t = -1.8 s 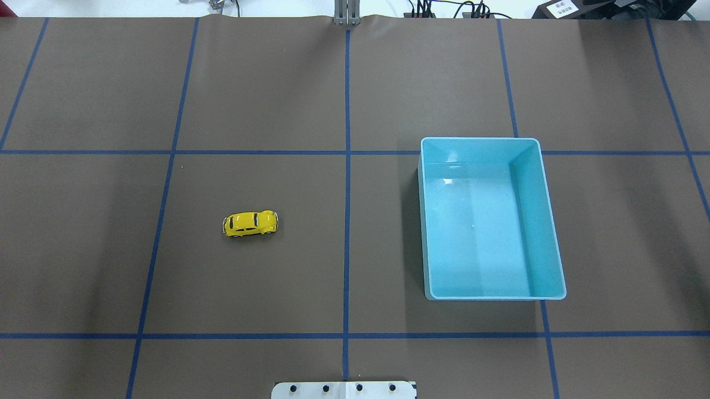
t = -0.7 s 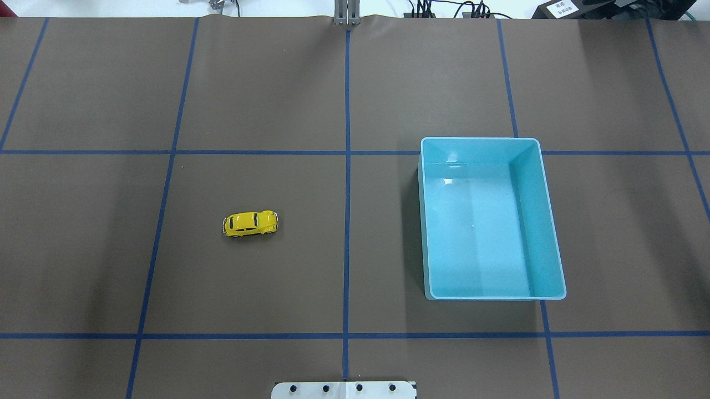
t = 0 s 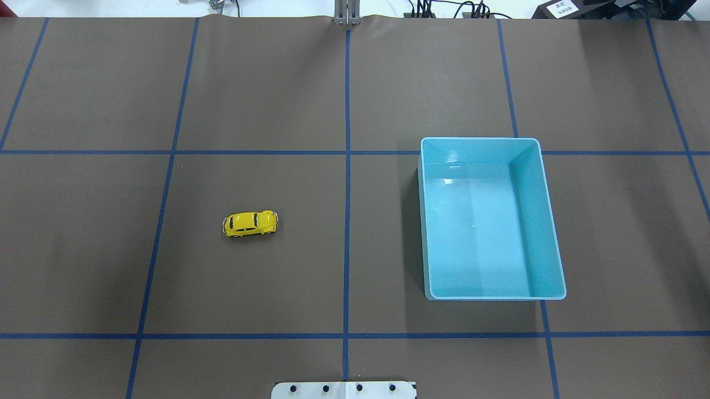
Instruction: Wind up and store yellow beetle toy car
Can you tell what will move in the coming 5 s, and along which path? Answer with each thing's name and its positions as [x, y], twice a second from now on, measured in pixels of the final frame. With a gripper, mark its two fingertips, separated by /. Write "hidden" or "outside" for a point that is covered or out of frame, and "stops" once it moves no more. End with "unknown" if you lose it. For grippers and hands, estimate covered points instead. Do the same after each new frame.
robot's left gripper: outside outside/[18, 138] [102, 140]/[126, 165] [193, 165]/[213, 197] [238, 190]/[250, 229] [249, 201]/[249, 241] [264, 194]/[265, 233] [266, 201]/[267, 239] [266, 205]/[266, 243] [265, 206]/[265, 235] [265, 210]/[265, 231]

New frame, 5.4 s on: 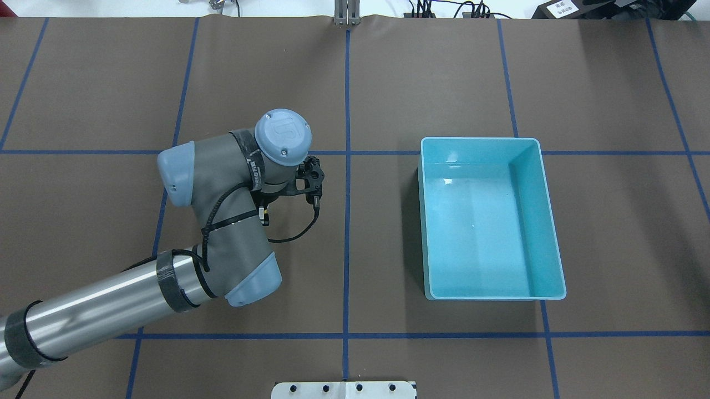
yellow beetle toy car: hidden [203, 177] [183, 170] [183, 170] [181, 173] [178, 178] [174, 183] [173, 186] stops
robot's left gripper: [255, 196]/[256, 218] [213, 168]/[213, 190] [196, 161]/[192, 182] [199, 161]/[194, 182] [196, 164]/[191, 185] [196, 169]/[190, 190] [191, 175]/[185, 195] stops

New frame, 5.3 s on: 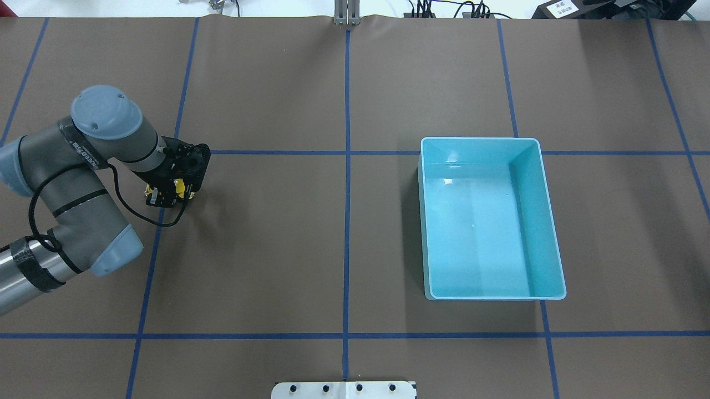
yellow beetle toy car: [170, 188] [160, 190] [151, 192] [138, 193] [127, 193] [115, 194] [104, 194] [95, 194] [86, 194] [79, 194] [73, 195]
robot's left gripper: [189, 180]/[182, 200] [181, 181]/[174, 201] [169, 182]/[162, 201] [157, 183]/[149, 203] [147, 184]/[139, 204] [134, 184]/[125, 204] [125, 186]/[116, 205] [114, 184]/[105, 203] [107, 185]/[96, 205] [99, 186]/[89, 205] [95, 187]/[84, 206]

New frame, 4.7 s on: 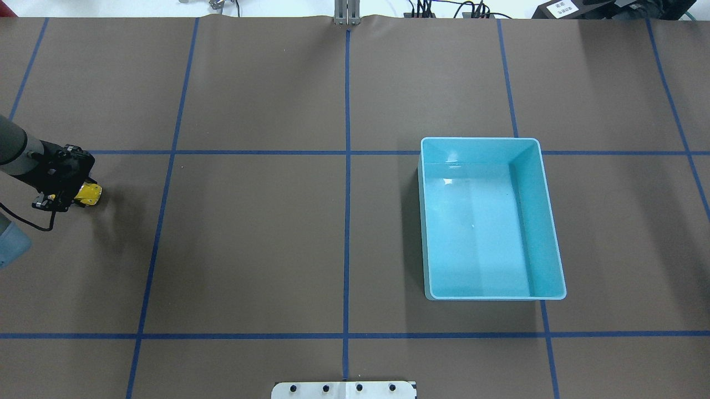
yellow beetle toy car: [75, 194] [71, 195] [147, 206] [270, 226] [357, 246] [382, 254] stops
robot's left gripper: [97, 186]/[86, 206] [93, 187]/[82, 206] [90, 176]/[72, 210] [86, 173]/[68, 208] [67, 163]/[64, 200] [17, 150]/[44, 172] outside outside outside outside outside
robot's right gripper: outside outside outside outside outside outside outside outside outside [601, 134]/[633, 106] [466, 184]/[487, 144]

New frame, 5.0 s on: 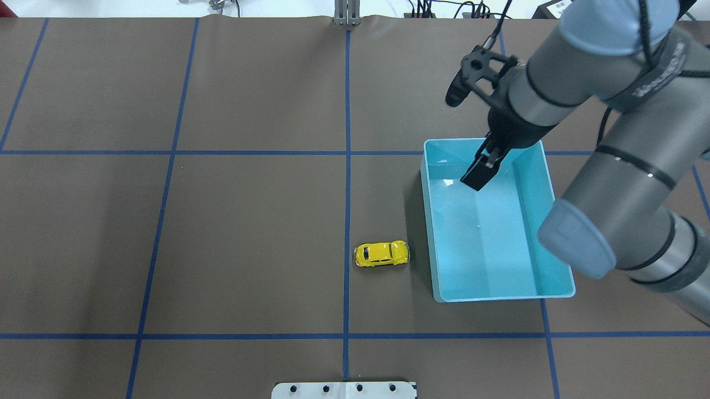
yellow beetle toy car: [382, 254] [382, 254] [382, 254] [382, 254] [382, 254] [382, 254] [380, 252] [366, 242] [374, 202] [443, 172] [505, 185]
robot's right gripper: [467, 183]/[489, 143] [410, 255]/[419, 208] [397, 290]/[397, 242] [389, 280]/[385, 236] [383, 270]/[380, 227] [384, 267]/[382, 225] [384, 264]/[382, 231] [369, 257]/[368, 237] [348, 211]/[349, 187] [475, 185]/[471, 158] [514, 198]/[506, 176]

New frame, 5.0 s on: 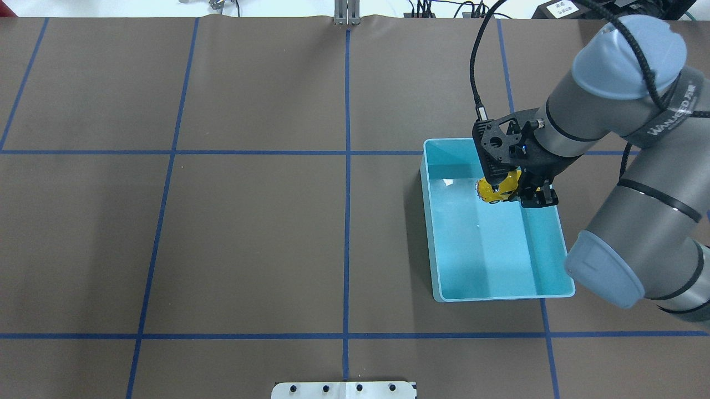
yellow beetle toy car: [505, 185] [495, 194] [486, 203] [480, 205] stops
robot's right gripper: [514, 198]/[507, 176] [500, 204]/[494, 184] [491, 213]/[485, 195] [490, 216]/[479, 184] [512, 175]/[511, 132] [629, 88]/[658, 56] outside outside outside outside outside

